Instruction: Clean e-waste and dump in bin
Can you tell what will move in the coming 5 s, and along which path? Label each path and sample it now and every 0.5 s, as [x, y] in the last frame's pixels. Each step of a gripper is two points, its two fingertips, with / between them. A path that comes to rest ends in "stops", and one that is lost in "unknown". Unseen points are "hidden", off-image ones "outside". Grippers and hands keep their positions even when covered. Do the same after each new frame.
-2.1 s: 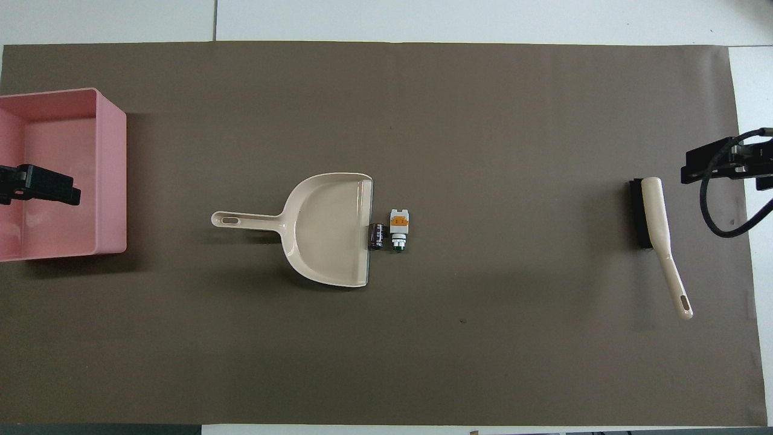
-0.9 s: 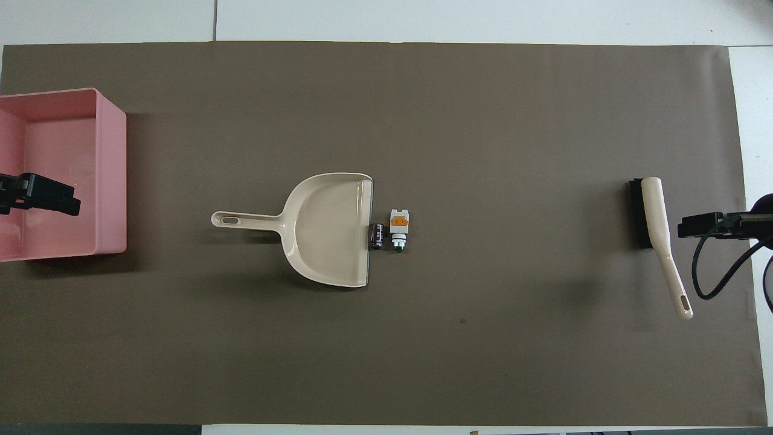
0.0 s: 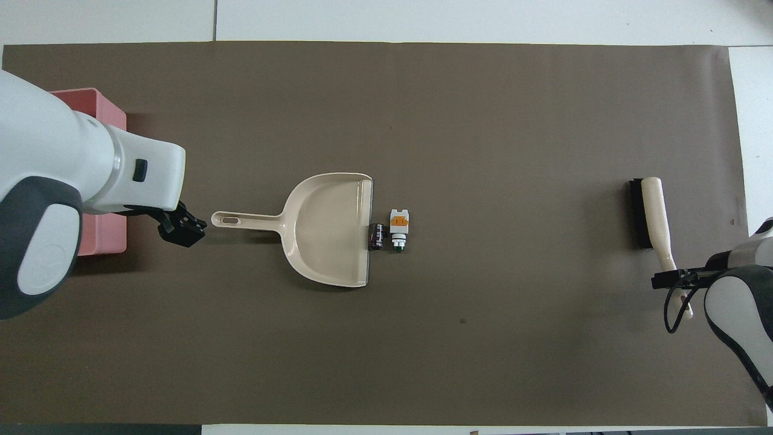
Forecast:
beige hand brush with black bristles: [659, 242] [659, 242] [659, 242] [654, 239] [585, 239] [498, 265] [453, 269] [422, 263] [372, 269] [377, 270] [459, 263]
black capacitor: [378, 236] [378, 236] [378, 236] [378, 236] [382, 230] [380, 229] [380, 230] [366, 232] [332, 237] [313, 240] [313, 240]
white push-button switch: [400, 230] [400, 230] [400, 230] [400, 230] [400, 230] [400, 230] [400, 230] [384, 233] [348, 240] [326, 243] [330, 239]
robot's left gripper: [195, 222]/[161, 177] [239, 237]/[228, 191] [270, 245]/[263, 202] [268, 240]/[263, 205] [267, 234]/[266, 218] [262, 235]/[261, 219] [268, 241]/[268, 225] [271, 243]/[270, 227] [271, 243]/[270, 227] [274, 238]/[274, 222] [281, 235]/[281, 219]
robot's right gripper: [707, 279]/[663, 279] [697, 280]/[666, 283] [688, 280]/[669, 282] [677, 278]/[665, 279] [621, 276]/[607, 276] [513, 318]/[500, 321] [482, 294]/[470, 297] [462, 300]/[450, 304] [386, 305]/[374, 307] [383, 313]/[371, 316] [479, 309]/[463, 311]

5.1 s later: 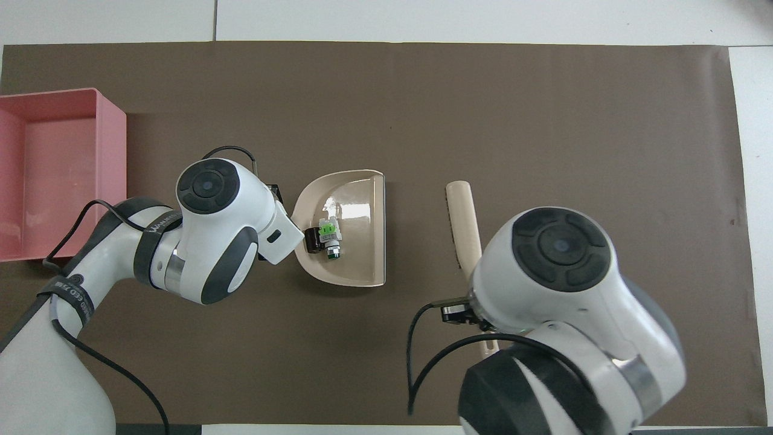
beige dustpan: [322, 227] [268, 194] [173, 158] [50, 144] [7, 155] [0, 156] [0, 164] [0, 161] [0, 145] [68, 156] [188, 187]
beige hand brush with black bristles: [470, 262] [625, 229] [667, 226] [645, 237] [639, 240] stops
black capacitor: [313, 240] [262, 213] [169, 184] [48, 172] hidden hidden [66, 156] [95, 135] [95, 128] hidden hidden
white push-button switch: [331, 238] [278, 207] [186, 177] [66, 163] [8, 171] [1, 168] [90, 180] [97, 182] [99, 182] hidden hidden
robot's left gripper: [277, 232]/[278, 217] [232, 208]/[232, 193] [124, 183]/[123, 166] outside outside outside outside outside outside outside [124, 189]/[126, 172]
robot's right gripper: [504, 307]/[488, 308] [672, 272]/[657, 272] [688, 270]/[675, 270] [666, 276]/[653, 277] [660, 279]/[648, 279] [671, 276]/[643, 278] [728, 219]/[675, 227] outside/[712, 180] outside/[716, 168] outside/[710, 185] [770, 197]/[702, 186]

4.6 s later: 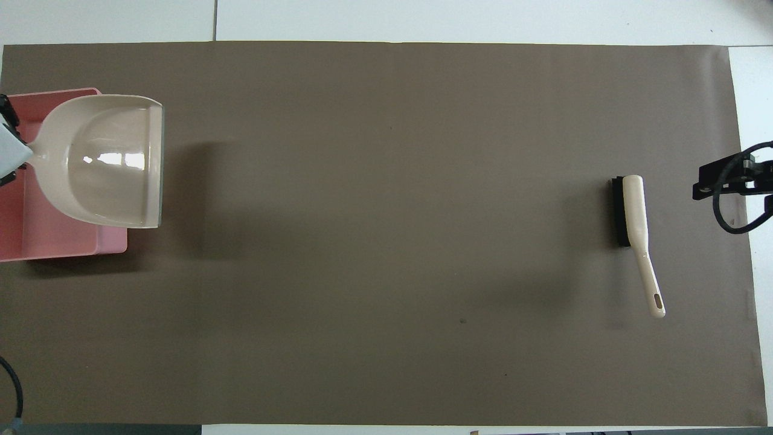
beige dustpan: [81, 158] [207, 192] [237, 197] [263, 202] stops
robot's left gripper: [8, 163]/[10, 144] [147, 192]/[148, 176] [201, 202]/[202, 187] [218, 204]/[218, 189] [219, 209]/[220, 180] [197, 218]/[191, 172] [137, 222]/[121, 179] [122, 223]/[86, 193] [108, 191]/[48, 184] [82, 195]/[17, 199] [74, 203]/[6, 210]
robot's right gripper: outside/[706, 186] [770, 197]/[702, 186] [769, 194]/[700, 184] [763, 188]/[692, 180] [765, 191]/[695, 183] [767, 184]/[696, 176] stops

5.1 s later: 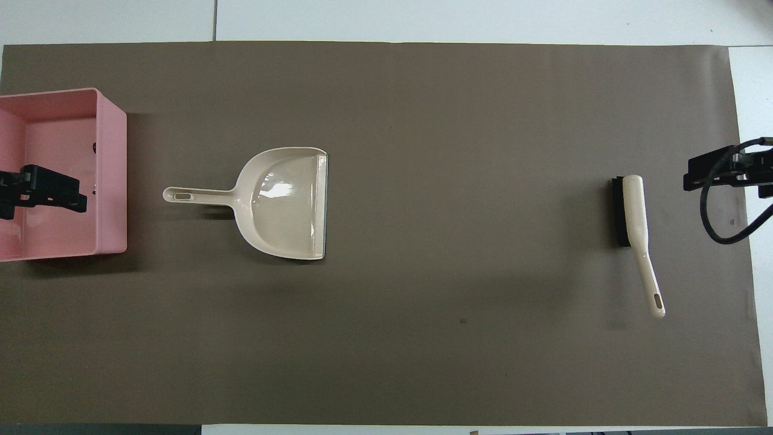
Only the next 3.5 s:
robot's left gripper: [74, 203]/[6, 210] [78, 198]/[10, 206] [84, 200]/[16, 207] [86, 205]/[20, 207] [88, 197]/[22, 197] [87, 195]/[21, 195] [86, 195]/[20, 195] [87, 203]/[21, 202]

